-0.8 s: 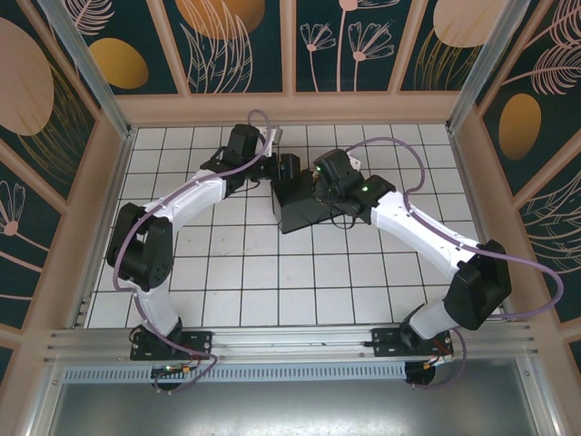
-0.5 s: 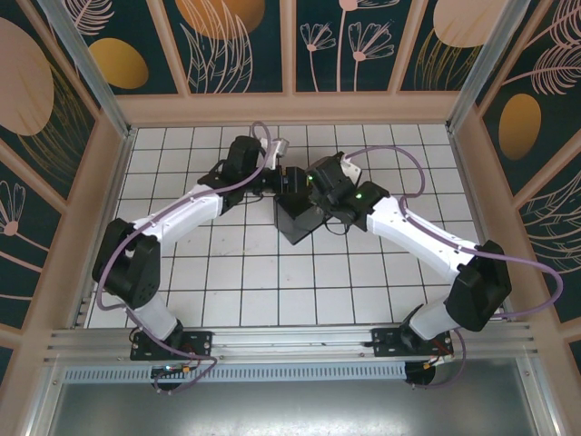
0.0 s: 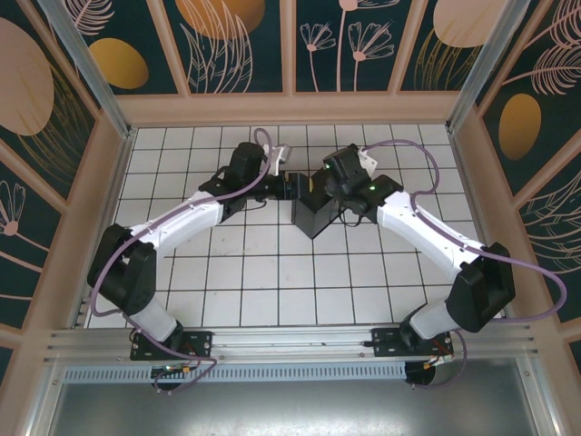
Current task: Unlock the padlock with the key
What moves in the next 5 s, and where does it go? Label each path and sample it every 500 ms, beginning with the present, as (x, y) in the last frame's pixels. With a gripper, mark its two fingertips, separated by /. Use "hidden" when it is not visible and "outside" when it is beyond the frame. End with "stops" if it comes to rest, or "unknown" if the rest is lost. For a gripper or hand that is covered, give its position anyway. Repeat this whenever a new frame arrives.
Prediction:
black lock box with Starry Night lid: (327, 191) (327, 188) (330, 182) (331, 178) (332, 179) (332, 181) (332, 182) (326, 185) (321, 187) (317, 186) (305, 184)
robot's left gripper: (300, 185)/(311, 185) (308, 170)/(318, 171) (312, 172)/(322, 174) (314, 173)/(323, 175) (311, 174)/(323, 176) (292, 181)/(311, 185) (315, 228)/(332, 235) (319, 222)/(338, 223) (292, 214)/(314, 218) (294, 127)/(315, 130) (317, 158)/(332, 160)
robot's right gripper: (338, 182)/(344, 186) (338, 178)/(345, 181) (341, 170)/(347, 173) (354, 148)/(360, 151) (371, 179)/(377, 182) (374, 174)/(389, 182) (359, 110)/(372, 116) (353, 136)/(362, 141) (357, 158)/(368, 164) (352, 215)/(355, 218) (325, 211)/(327, 213)

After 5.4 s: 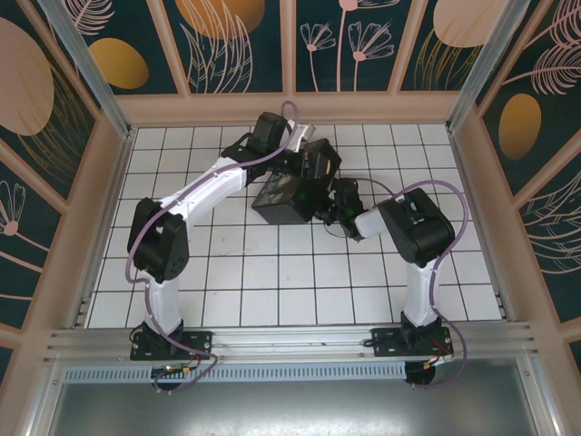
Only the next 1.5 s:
black lock box with Starry Night lid: (296, 183) (291, 186) (287, 189) (284, 191)
robot's left gripper: (314, 165)/(329, 167) (299, 164)/(322, 167) (168, 190)/(200, 186) (155, 203)/(187, 197)
robot's right gripper: (305, 200)/(306, 202) (346, 199)/(361, 208) (389, 184)/(419, 191) (393, 202)/(422, 208)

